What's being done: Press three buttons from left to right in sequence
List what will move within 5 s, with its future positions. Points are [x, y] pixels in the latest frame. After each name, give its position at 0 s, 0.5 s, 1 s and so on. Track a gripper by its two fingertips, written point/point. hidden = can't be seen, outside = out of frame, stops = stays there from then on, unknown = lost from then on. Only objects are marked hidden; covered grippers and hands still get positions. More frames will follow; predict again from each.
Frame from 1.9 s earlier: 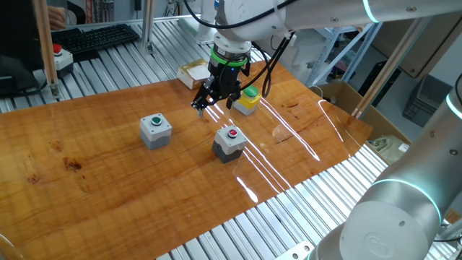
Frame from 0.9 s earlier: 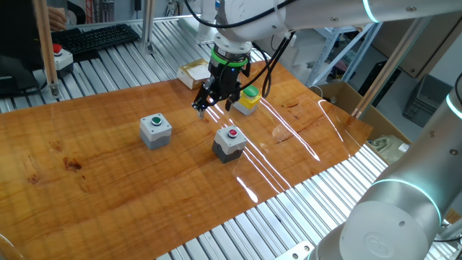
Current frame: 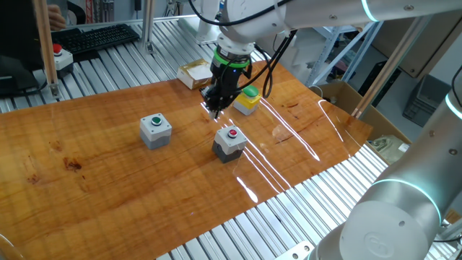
gripper: [213, 118]/[215, 117] [222, 111]/[222, 111] [226, 101]/[226, 101] [229, 92]/[229, 92] [231, 86]/[231, 86] [231, 87]/[231, 87] [231, 87]/[231, 87] [230, 86]/[230, 86] [233, 81]/[233, 81] [236, 75]/[236, 75] [236, 68]/[236, 68]

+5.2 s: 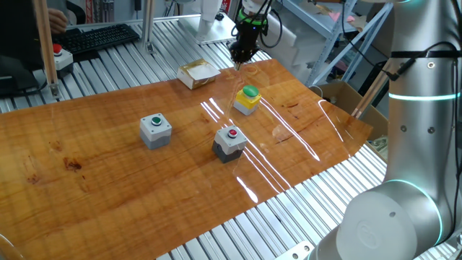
gripper: [236, 68]/[236, 68] [237, 69]/[237, 69] [237, 68]/[237, 68] [244, 70]/[244, 70] [251, 79]/[251, 79] [251, 82]/[251, 82] [251, 85]/[251, 85] stops

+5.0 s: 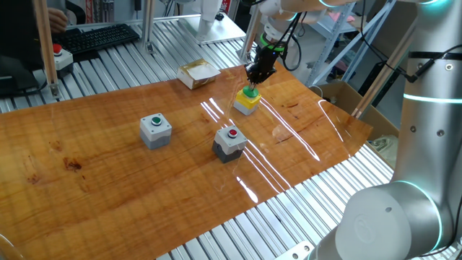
gripper: [251, 88]/[251, 88] [251, 87]/[251, 87] [251, 87]/[251, 87] [250, 89]/[250, 89] [251, 86]/[251, 86] [250, 91]/[250, 91] [246, 105]/[246, 105] [241, 115]/[241, 115] [240, 123]/[240, 123] [238, 128]/[238, 128] [235, 129]/[239, 129]

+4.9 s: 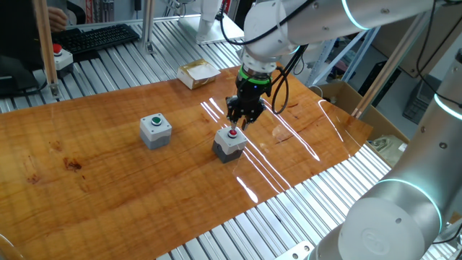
gripper: [236, 128]/[239, 128] [232, 130]/[244, 131] [235, 133]/[247, 133] [235, 132]/[246, 133] [233, 134]/[245, 135] [235, 133]/[247, 134] [237, 129]/[248, 129] [233, 122]/[238, 122] [228, 118]/[228, 118] stops

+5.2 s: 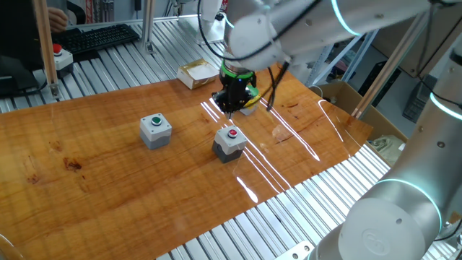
gripper: [228, 117]/[228, 117] [226, 118]/[226, 118] [211, 122]/[211, 122] [188, 124]/[188, 124] [173, 123]/[173, 123] [164, 121]/[164, 121] [162, 120]/[162, 120] [161, 120]/[162, 120] [158, 119]/[165, 120] stops

